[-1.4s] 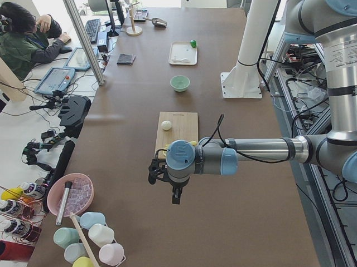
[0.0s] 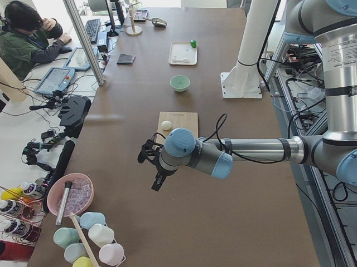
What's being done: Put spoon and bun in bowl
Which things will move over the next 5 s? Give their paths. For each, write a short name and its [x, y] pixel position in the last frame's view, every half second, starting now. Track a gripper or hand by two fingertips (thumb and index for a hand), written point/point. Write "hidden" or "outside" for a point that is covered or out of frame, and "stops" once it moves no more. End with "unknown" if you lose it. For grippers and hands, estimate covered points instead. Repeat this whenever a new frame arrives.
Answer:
hand on the left: [42, 26]/[41, 23] [44, 24]/[42, 22] [45, 23]/[43, 20] [46, 22]/[43, 19] [46, 22]/[43, 18] [46, 21]/[43, 17] [46, 21]/[43, 17] [46, 21]/[43, 16] [46, 20]/[43, 16] [44, 18]/[41, 13] [43, 16]/[40, 10]
robot's left gripper: [157, 186]/[166, 167] [140, 175]/[153, 159] [141, 173]/[154, 157] [147, 162]/[156, 144] [146, 146]/[154, 130] [145, 135]/[152, 122] stops
robot's right gripper: outside outside [171, 3]/outside [169, 28]/[169, 23] [175, 47]/[176, 41] [179, 53]/[179, 47] [179, 58]/[179, 53] [180, 60]/[180, 56] stops

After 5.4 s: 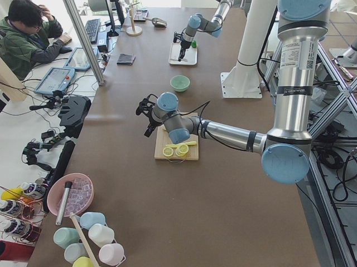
white spoon: [180, 60] [178, 66] [176, 73] [176, 77] [177, 79] stops
white round bun: hidden hidden hidden hidden hidden hidden hidden [166, 125] [165, 120] [163, 112] [165, 104]
robot's left gripper: [147, 134]/[155, 121] [148, 134]/[156, 121] [148, 135]/[156, 122] [148, 134]/[156, 122] [148, 134]/[156, 122] [149, 133]/[157, 121] [156, 127]/[162, 115] [161, 129]/[168, 119] [163, 131]/[168, 123] [163, 119]/[164, 116] [165, 95]/[166, 94]
robot's right gripper: [178, 60]/[178, 58] [175, 63]/[176, 61] [172, 73]/[173, 71] [176, 77]/[177, 76] [177, 79]/[179, 76] [171, 73]/[176, 68] [163, 55]/[167, 49] [162, 42]/[163, 36] stops

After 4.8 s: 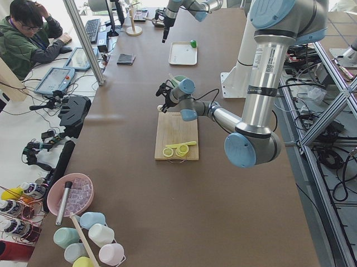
white round bun: [162, 108] [168, 100] [174, 91] [180, 83] hidden hidden [180, 86] stops
robot's left gripper: [161, 107]/[163, 105] [172, 85]/[172, 84] [178, 78]/[180, 74] [178, 81]/[182, 70] [176, 79]/[181, 68] [161, 86]/[166, 75] [148, 117]/[155, 104] [137, 158]/[149, 142] [151, 210]/[162, 191] [162, 211]/[168, 190] [167, 207]/[172, 186]
robot's right gripper: [162, 41]/[164, 35] [162, 41]/[164, 35] [162, 41]/[164, 35] [163, 42]/[164, 35] [163, 42]/[164, 35] [162, 36]/[163, 29] [163, 19]/[162, 12] [170, 1]/outside [178, 2]/outside [180, 4]/outside [181, 5]/[179, 0]

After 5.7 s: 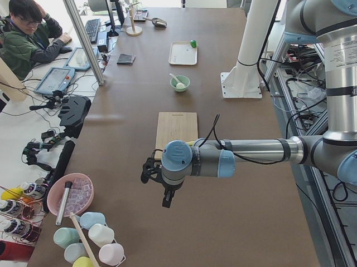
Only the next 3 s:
hand on the left: [40, 12]/[35, 4] [40, 10]/[35, 2] [39, 8]/[35, 1] [37, 8]/[34, 2] [37, 10]/[35, 5] [41, 15]/[40, 11] [41, 17]/[39, 13]

